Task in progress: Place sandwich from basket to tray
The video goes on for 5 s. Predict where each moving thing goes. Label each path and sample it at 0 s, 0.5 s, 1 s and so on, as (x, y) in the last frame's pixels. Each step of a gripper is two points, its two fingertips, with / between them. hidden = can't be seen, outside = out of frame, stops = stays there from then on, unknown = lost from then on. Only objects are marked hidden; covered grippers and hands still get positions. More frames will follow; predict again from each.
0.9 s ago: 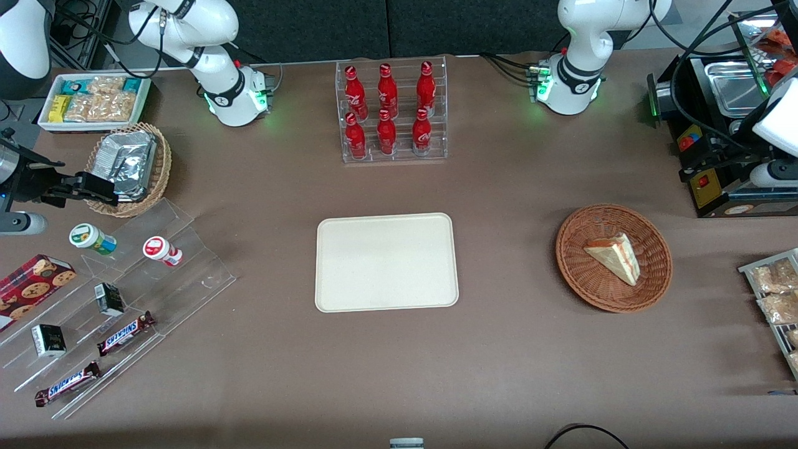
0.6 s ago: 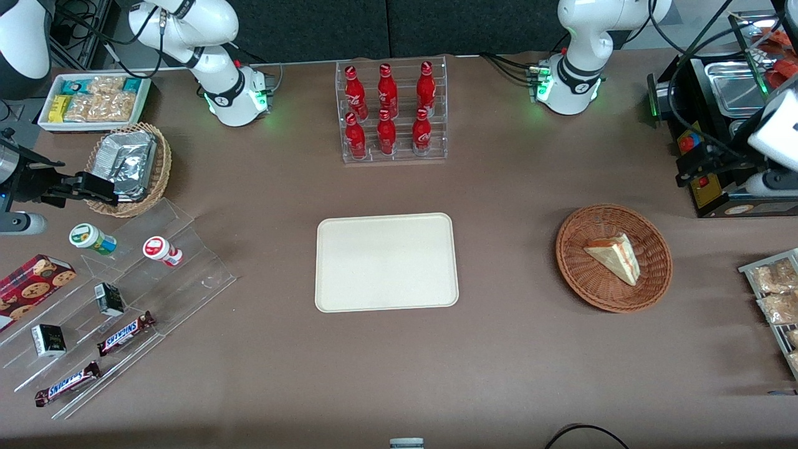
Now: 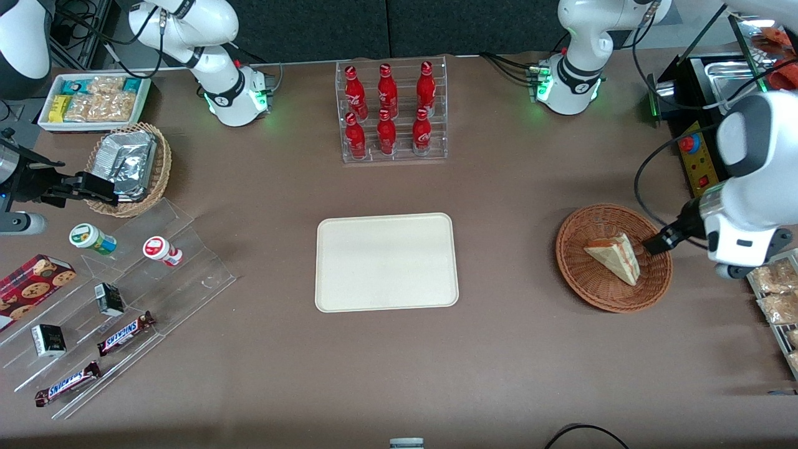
triangular sandwich: (615, 257) (615, 257) (615, 257) (613, 258) (606, 258) (596, 254) hidden hidden hidden (398, 254) (398, 254)
gripper: (647, 245)/(679, 220) (628, 260)/(647, 230) (622, 262)/(638, 233) (608, 273)/(621, 247) (607, 267)/(614, 255) (580, 259)/(586, 253) (494, 240)/(501, 237) (429, 254)/(436, 253) (402, 250)/(408, 250) (398, 253)/(403, 252) (387, 252)/(413, 251)

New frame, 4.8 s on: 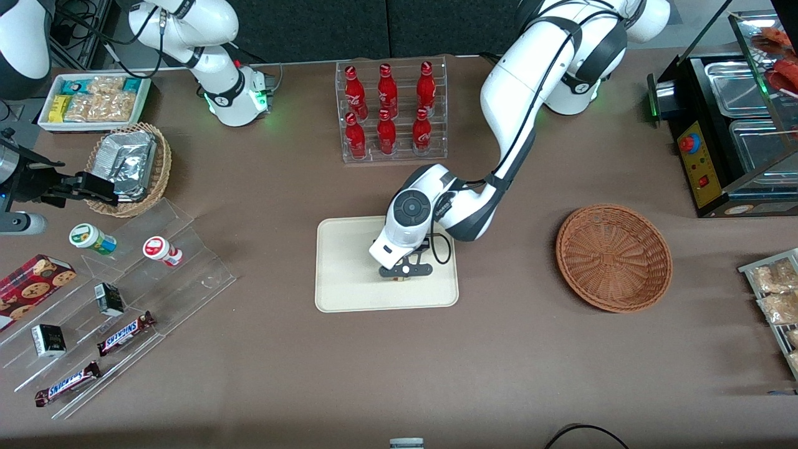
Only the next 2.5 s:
gripper: (390, 254)/(408, 253) (408, 242)/(443, 237) (496, 222)/(537, 218) (599, 206)/(642, 209) (629, 203)/(674, 205) (655, 198)/(707, 200)

